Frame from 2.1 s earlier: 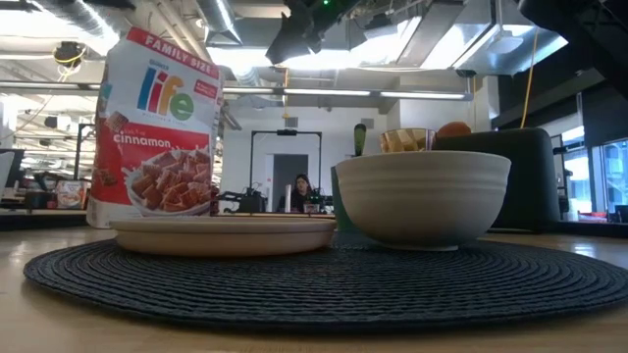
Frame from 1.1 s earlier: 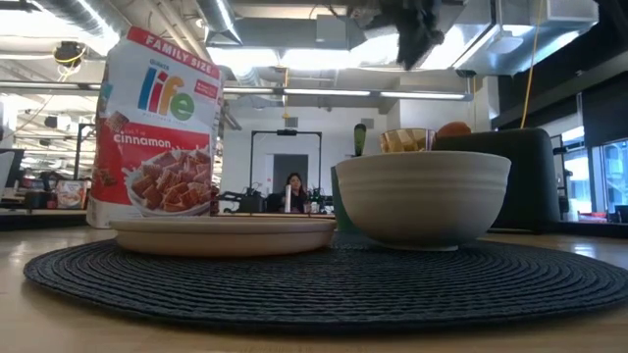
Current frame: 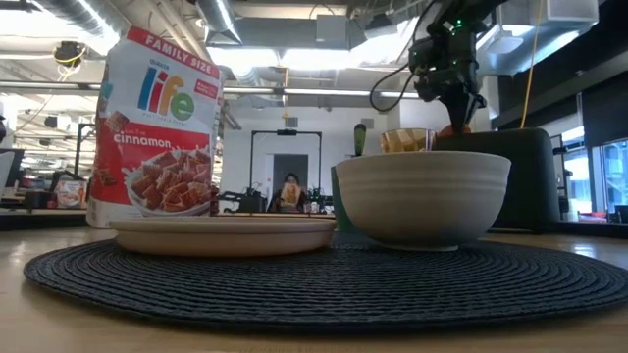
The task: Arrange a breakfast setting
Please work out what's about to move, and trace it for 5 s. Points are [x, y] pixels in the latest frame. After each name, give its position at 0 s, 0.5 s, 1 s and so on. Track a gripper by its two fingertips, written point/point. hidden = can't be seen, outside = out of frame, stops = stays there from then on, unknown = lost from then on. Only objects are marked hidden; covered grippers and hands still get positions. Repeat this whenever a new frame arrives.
brown ring donut: [454, 142] [429, 95] [344, 0] [315, 0] [286, 1] [245, 123] [235, 190] [226, 221] [224, 227] stops
robot's left gripper: outside outside outside outside outside [243, 89]/[242, 89] [242, 181]/[241, 183] [179, 129]/[166, 126] outside outside outside
robot's right gripper: [457, 135]/[457, 136] [435, 81]/[436, 81] outside outside outside outside outside outside outside outside outside

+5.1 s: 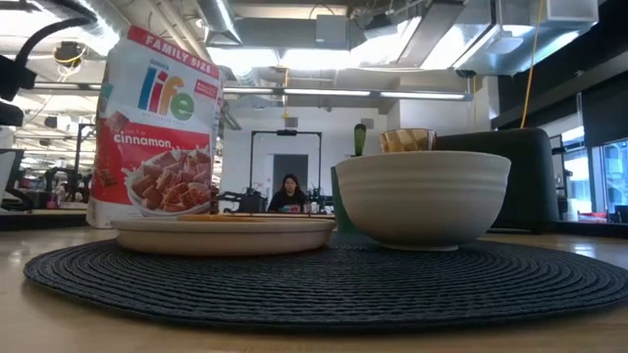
robot's left gripper: outside outside outside outside outside outside outside outside outside outside [200, 48]/[200, 48]

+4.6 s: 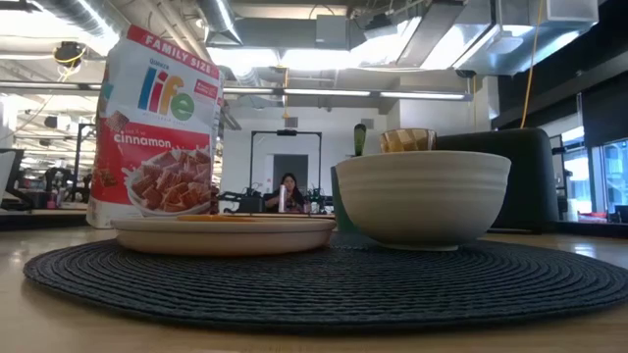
red apple: hidden [186, 125] [180, 183] stops
amber drinking glass: [407, 179] [407, 179] [407, 179] [407, 179] [407, 179] [407, 179] [407, 179] [415, 174] [424, 155] [410, 104] [364, 118]
robot's left gripper: outside [198, 71]/[198, 70] [194, 144]/[193, 143] [197, 95]/[191, 70] outside [225, 24]/[232, 3] [239, 47]/[248, 27] [239, 51]/[248, 32] [244, 42]/[248, 24] [247, 37]/[248, 17] [248, 33]/[250, 11]
robot's right gripper: outside outside outside [422, 23]/[447, 40] [399, 76]/[412, 85] [397, 101]/[403, 109] [400, 135]/[400, 140] [401, 150]/[401, 151] [430, 118]/[430, 118] [420, 73]/[420, 74] [376, 88]/[376, 88]

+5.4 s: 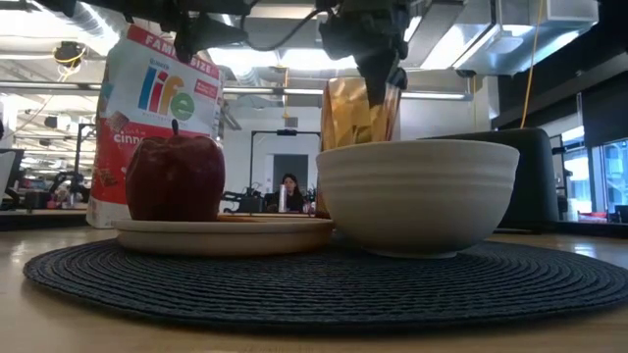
amber drinking glass: [356, 149] [355, 164] [364, 168] [376, 165] stops
robot's left gripper: [248, 36]/[250, 13] [248, 42]/[251, 21] [247, 44]/[252, 23] [247, 44]/[252, 23] [247, 44]/[252, 23] [247, 44]/[252, 23] [246, 46]/[252, 25] [244, 51]/[251, 31] [242, 56]/[249, 38] [241, 77]/[247, 63] [304, 104]/[311, 93]
robot's right gripper: [371, 113]/[371, 113] [362, 112]/[365, 117] [379, 118]/[379, 118] [400, 119]/[400, 119] [391, 108]/[391, 109] [368, 91]/[370, 96] [355, 113]/[364, 122] [361, 135]/[378, 152] [346, 145]/[359, 158] [357, 145]/[354, 154] [362, 125]/[359, 134]

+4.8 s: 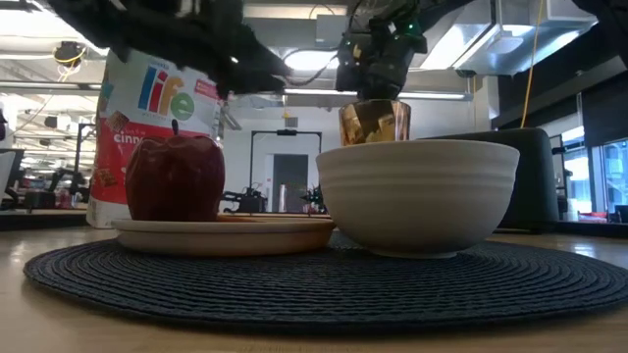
green-handled spoon: hidden hidden hidden hidden [349, 139] [328, 94] [306, 50] [289, 13] [289, 12] hidden hidden
robot's left gripper: [282, 85]/[288, 72] [341, 117]/[346, 113] [344, 134]/[347, 132] [344, 136]/[344, 136] [345, 108]/[345, 107] [311, 31]/[311, 31] [282, 8]/[282, 8] outside outside [267, 4]/[272, 14] [266, 1]/[273, 6]
robot's right gripper: [360, 140]/[356, 149] [378, 117]/[375, 125] [393, 119]/[389, 127] [392, 120]/[388, 127] [390, 120]/[386, 127] [360, 91]/[366, 105] [302, 21]/[306, 39] [289, 24]/[293, 41] [289, 25]/[289, 26] [322, 37]/[322, 37] [327, 30]/[327, 30]

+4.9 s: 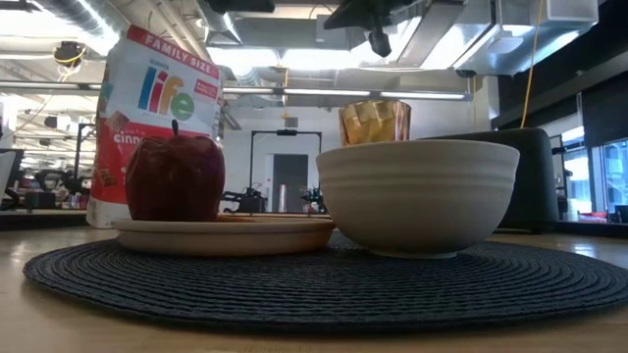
robot's left gripper: [268, 2]/[274, 8] [265, 115]/[267, 113] [242, 204]/[237, 206] [243, 218]/[236, 219] [247, 216]/[242, 217] [237, 229]/[232, 231] [227, 240]/[224, 241] [231, 231]/[231, 232] [237, 184]/[236, 184] [238, 130]/[238, 130] [269, 64]/[269, 64]
robot's right gripper: [324, 26]/[324, 27] [336, 45]/[336, 45] [338, 44]/[338, 44] [338, 45]/[338, 45] [341, 47]/[341, 47] [341, 47]/[341, 47] [341, 47]/[341, 47] [340, 45]/[340, 45] [340, 45]/[340, 45] [309, 43]/[314, 57] [298, 43]/[304, 66]

